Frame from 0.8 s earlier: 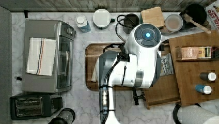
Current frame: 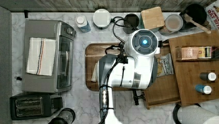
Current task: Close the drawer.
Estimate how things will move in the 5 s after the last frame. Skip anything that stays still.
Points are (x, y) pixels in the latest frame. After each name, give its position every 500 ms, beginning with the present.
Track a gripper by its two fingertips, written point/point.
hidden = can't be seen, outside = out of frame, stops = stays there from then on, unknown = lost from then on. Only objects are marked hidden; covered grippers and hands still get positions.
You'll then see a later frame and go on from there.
wooden drawer with black handle: (159, 75) (159, 75) (159, 75) (159, 75) (159, 75) (159, 75) (160, 75) (166, 73) (177, 71) (181, 70) (184, 69)
gray bag of potato chips: (158, 67) (158, 67) (158, 67) (158, 67) (158, 67) (158, 67) (159, 67) (163, 66) hidden hidden hidden
gripper: (131, 55)/(128, 52) (126, 61)/(123, 59) (122, 61)/(119, 61) (121, 67)/(118, 67) (119, 76)/(116, 77) (121, 80)/(118, 80) (127, 81)/(124, 82) (138, 82)/(136, 83) (147, 75)/(145, 75) (153, 73)/(150, 74) (159, 71)/(157, 72)

